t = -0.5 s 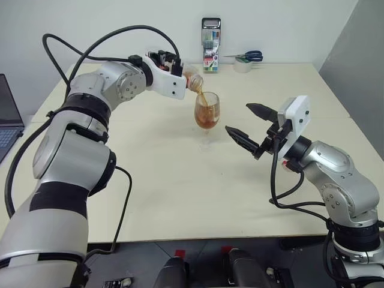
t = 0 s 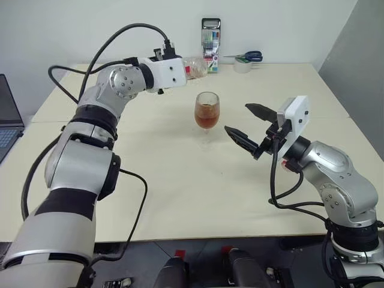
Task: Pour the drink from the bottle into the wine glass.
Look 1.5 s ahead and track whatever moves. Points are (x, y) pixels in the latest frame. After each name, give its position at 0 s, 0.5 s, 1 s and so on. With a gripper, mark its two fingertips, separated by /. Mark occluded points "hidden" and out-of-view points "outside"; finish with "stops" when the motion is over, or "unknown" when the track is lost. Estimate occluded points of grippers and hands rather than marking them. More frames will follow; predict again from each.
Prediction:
clear plastic drink bottle: (179, 70) (119, 86) (126, 120) (130, 125)
left gripper: (171, 58)/(167, 81) (107, 90)/(130, 89) (115, 122)/(137, 120) (121, 128)/(145, 126)
right gripper: (224, 126)/(245, 105) (222, 167)/(235, 140) (217, 164)/(231, 139) (218, 160)/(232, 135)

